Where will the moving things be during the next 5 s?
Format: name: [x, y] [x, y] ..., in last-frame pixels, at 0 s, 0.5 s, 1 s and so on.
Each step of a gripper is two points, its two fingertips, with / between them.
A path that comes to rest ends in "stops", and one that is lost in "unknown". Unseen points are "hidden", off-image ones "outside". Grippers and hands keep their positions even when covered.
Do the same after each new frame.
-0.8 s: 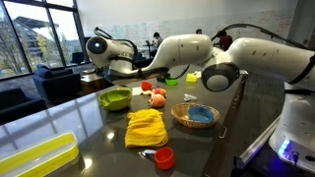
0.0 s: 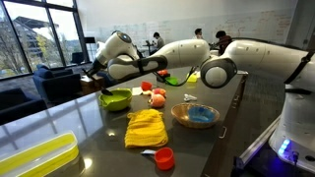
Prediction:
black serving spoon: [98, 84] [93, 88] [98, 87] [103, 87] [103, 89] [105, 89] [107, 89] [110, 89] [113, 89] [118, 89] [121, 87]
gripper: [91, 75]/[90, 75] [83, 80]/[82, 80] [90, 79]/[89, 79] [96, 78]/[96, 78] [96, 82]/[95, 82] [98, 88]/[98, 88] [103, 86]/[102, 86] [107, 85]/[106, 85] [111, 85]/[110, 85] [116, 83]/[116, 83] [122, 82]/[121, 82]

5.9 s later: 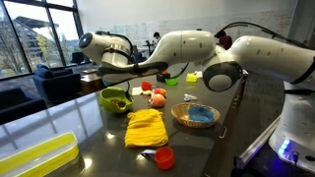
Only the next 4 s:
black serving spoon: [127, 85] [128, 81] [118, 80] [108, 82] [102, 91] [98, 98] stops
gripper: [127, 77]/[126, 77] [125, 72]/[124, 73] [112, 69]/[111, 70] [101, 74]/[100, 74] [93, 85]/[93, 85] [89, 98]/[89, 98] [94, 100]/[93, 103] [97, 98]/[94, 103] [97, 98]/[94, 104]

